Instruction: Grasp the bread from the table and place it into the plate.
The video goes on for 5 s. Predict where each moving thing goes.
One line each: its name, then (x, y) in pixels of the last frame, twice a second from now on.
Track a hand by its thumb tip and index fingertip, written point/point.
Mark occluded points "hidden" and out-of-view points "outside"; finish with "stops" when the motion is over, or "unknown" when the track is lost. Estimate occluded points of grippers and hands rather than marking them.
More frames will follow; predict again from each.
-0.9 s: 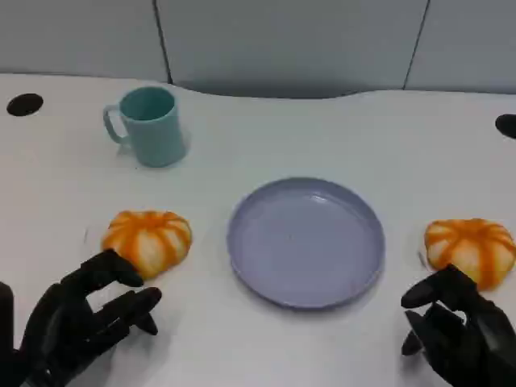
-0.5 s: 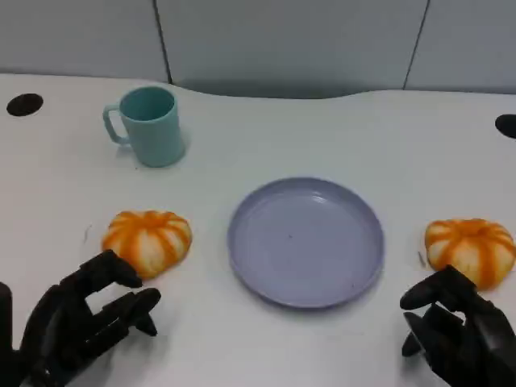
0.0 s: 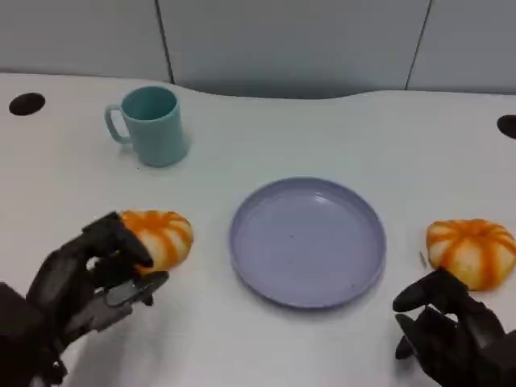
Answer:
orange striped bread bun: (147, 243) (147, 243) (147, 243) (147, 239) (148, 237) (144, 228) (179, 196) (268, 202) (300, 221) (299, 231) (296, 248)
left black robot hand: (165, 276)/(150, 263) (162, 277)/(183, 244) (151, 273)/(187, 204) (151, 267)/(178, 210) (158, 265)/(175, 216) (161, 253)/(165, 209) (198, 211)/(189, 166) (278, 228)/(285, 179) (294, 248)/(320, 206) (294, 258)/(342, 194) (306, 231)/(341, 135)
right black robot hand: (397, 316)/(395, 307) (394, 316)/(392, 308) (393, 316)/(390, 307) (393, 319)/(390, 310) (391, 319)/(389, 310) (393, 317)/(390, 308) (391, 317)/(389, 308) (386, 313)/(385, 304) (385, 311)/(382, 304) stops

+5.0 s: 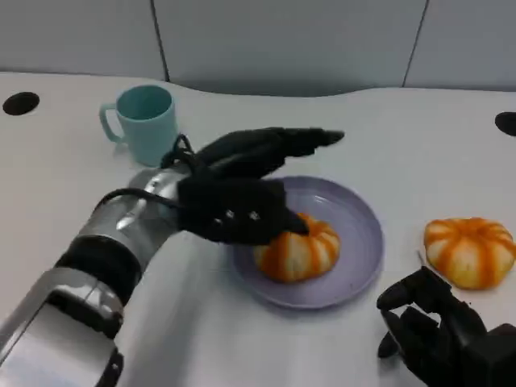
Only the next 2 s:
left black robot hand: (306, 231)/(341, 135) (246, 209)/(244, 156) (173, 265)/(159, 243) (155, 298)/(135, 287) (157, 307)/(137, 298)
right black robot hand: (383, 312)/(379, 305) (386, 312)/(383, 305) (389, 313)/(385, 306) (394, 316)/(391, 308) (398, 319)/(395, 311)

